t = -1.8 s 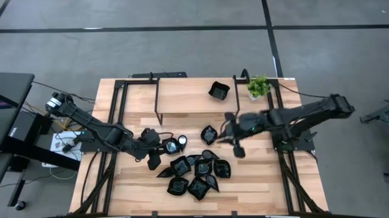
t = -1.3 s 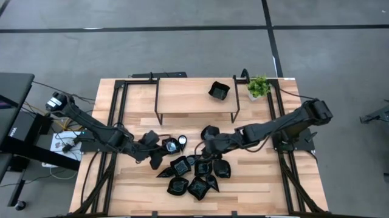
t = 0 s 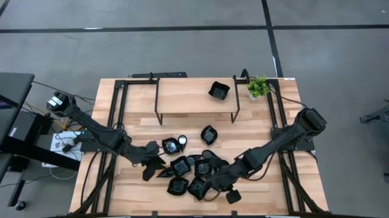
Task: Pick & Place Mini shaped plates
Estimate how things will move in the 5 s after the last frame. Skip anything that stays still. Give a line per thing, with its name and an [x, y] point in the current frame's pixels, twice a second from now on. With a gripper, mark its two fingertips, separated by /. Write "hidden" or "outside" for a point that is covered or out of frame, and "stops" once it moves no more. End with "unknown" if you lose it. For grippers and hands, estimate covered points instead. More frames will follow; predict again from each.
robot's left gripper: [166, 165]/[166, 169] [166, 169]/[166, 173] [163, 175]/[161, 180] stops
robot's right gripper: [214, 190]/[213, 187] [219, 189]/[217, 186] [206, 193]/[204, 191] [205, 199]/[204, 196] [206, 200]/[205, 197] [208, 196]/[206, 194] [207, 201]/[206, 199] [206, 198]/[204, 196] [208, 196]/[206, 194] stops

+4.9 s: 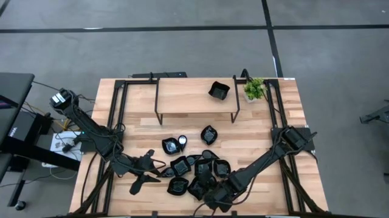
black square mini dish: [199, 188] [199, 188] [199, 187] [199, 186] [198, 187] [196, 189] [194, 191] [195, 188] [196, 180] [198, 167] [201, 143]
robot's right gripper: [207, 194]/[206, 192] [208, 193]/[207, 190] [207, 191]/[206, 189] [207, 191]/[206, 190] [207, 190]/[207, 190] [205, 193]/[205, 193] [202, 195]/[202, 195] [203, 191]/[203, 191] [205, 186]/[205, 186] [207, 171]/[207, 171] [210, 148]/[210, 148]

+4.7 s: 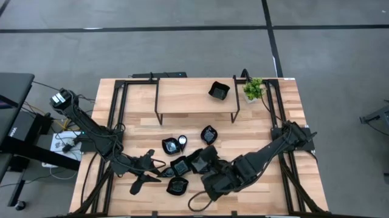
black square mini dish: [198, 161] [205, 128] [213, 101] [217, 91] [220, 88] [221, 88] [220, 89] stops
robot's right gripper: [207, 165]/[207, 165] [215, 133]/[215, 133] [224, 105]/[224, 105] [225, 95]/[225, 95] [227, 92]/[227, 92] [228, 90]/[228, 90] [226, 93]/[226, 93] [226, 93]/[226, 93] [226, 94]/[225, 93] [224, 91]/[223, 89] [218, 117]/[218, 115]

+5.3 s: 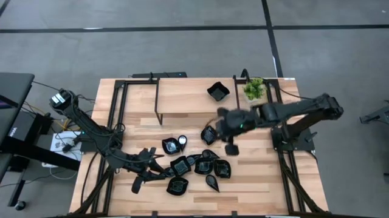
robot's left gripper: [167, 174]/[165, 179] [164, 179]/[162, 184] [164, 179]/[161, 184] [158, 166]/[157, 171] [153, 162]/[151, 166] [155, 164]/[154, 168] stops
robot's right gripper: [210, 140]/[210, 138] [188, 169]/[187, 167] [185, 174]/[184, 171] [185, 175]/[185, 173] [187, 180]/[186, 178] [186, 180]/[186, 178] [183, 170]/[183, 168] [182, 175]/[181, 173] stops

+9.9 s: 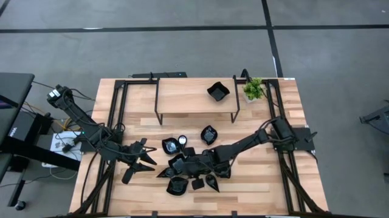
robot's right gripper: [182, 176]/[181, 173] [183, 177]/[182, 173] [183, 174]/[182, 171] [186, 172]/[185, 169] [187, 171]/[186, 168] [186, 171]/[186, 168] [186, 169]/[186, 169] [183, 171]/[183, 171] [181, 171]/[181, 171] [179, 170]/[178, 170] [186, 167]/[186, 166]

